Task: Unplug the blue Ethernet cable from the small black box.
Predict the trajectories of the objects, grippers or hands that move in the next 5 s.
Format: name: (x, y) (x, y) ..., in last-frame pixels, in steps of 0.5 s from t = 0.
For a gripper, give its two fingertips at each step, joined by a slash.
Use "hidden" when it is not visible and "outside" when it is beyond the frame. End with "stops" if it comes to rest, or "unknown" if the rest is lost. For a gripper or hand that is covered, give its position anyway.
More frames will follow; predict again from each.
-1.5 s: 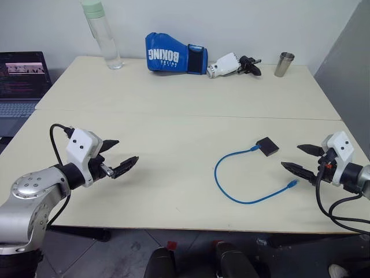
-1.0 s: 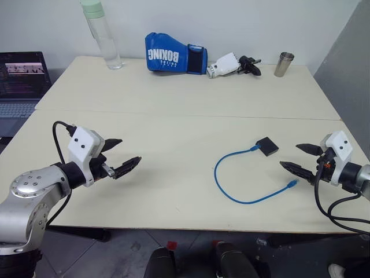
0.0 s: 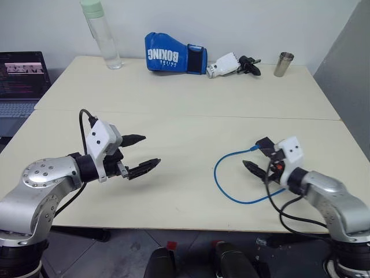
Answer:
small black box: (267, 147) (267, 147) (267, 147) hidden (237, 133) (185, 149) (186, 149) (186, 148) (185, 148) (179, 146) (164, 144)
blue Ethernet cable: (249, 178) (248, 178) (248, 177) (247, 177) (250, 191) (247, 200) (249, 199) (249, 198) (248, 197) (249, 194) (248, 180)
left gripper: (146, 137)/(161, 160) (158, 137)/(170, 161) (171, 137)/(179, 163) (178, 136)/(184, 162) (176, 135)/(182, 161) (159, 145)/(166, 169) (156, 150)/(163, 174) (156, 150)/(164, 174) (153, 149)/(162, 171) (151, 145)/(161, 164) (159, 140)/(165, 152)
right gripper: (258, 148)/(243, 161) (257, 146)/(245, 157) (255, 144)/(246, 152) (254, 142)/(250, 147) (239, 143)/(235, 147) (199, 156)/(198, 160) (198, 153)/(196, 162) (198, 151)/(192, 162) (197, 152)/(192, 160) (193, 151)/(193, 155) (181, 143)/(182, 149)

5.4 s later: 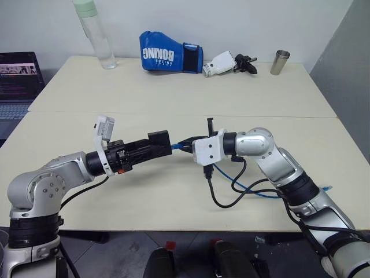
small black box: (160, 144) (161, 144) (162, 146) (170, 141) (169, 141) (171, 142) (171, 142) (170, 143) (165, 144) (161, 143) (158, 142)
blue Ethernet cable: (247, 178) (248, 178) (249, 177) (252, 177) (251, 177) (251, 178) (251, 178) (252, 179) (261, 182) (269, 181) (277, 180)
left gripper: (162, 142)/(165, 149) (162, 143)/(164, 148) (163, 145)/(165, 150) (169, 138)/(171, 145) (168, 138)/(170, 145) (169, 140)/(171, 147) (169, 140)/(171, 147) (168, 140)/(170, 147) (163, 142)/(165, 149) (160, 141)/(162, 148) (158, 140)/(160, 146)
right gripper: (178, 143)/(179, 149) (179, 143)/(180, 148) (179, 142)/(181, 158) (186, 141)/(185, 154) (184, 140)/(183, 151) (181, 143)/(181, 155) (182, 144)/(181, 154) (185, 147)/(183, 153) (200, 149)/(198, 154) (215, 139)/(212, 143) (230, 125)/(226, 129)

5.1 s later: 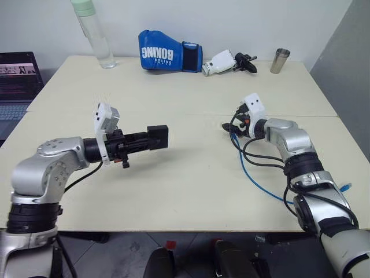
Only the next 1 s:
small black box: (158, 137) (146, 136) (138, 135)
left gripper: (158, 136)/(160, 141) (146, 131)/(151, 139) (134, 131)/(144, 141)
right gripper: (233, 116)/(222, 125) (212, 120)/(202, 134) (195, 123)/(186, 141)

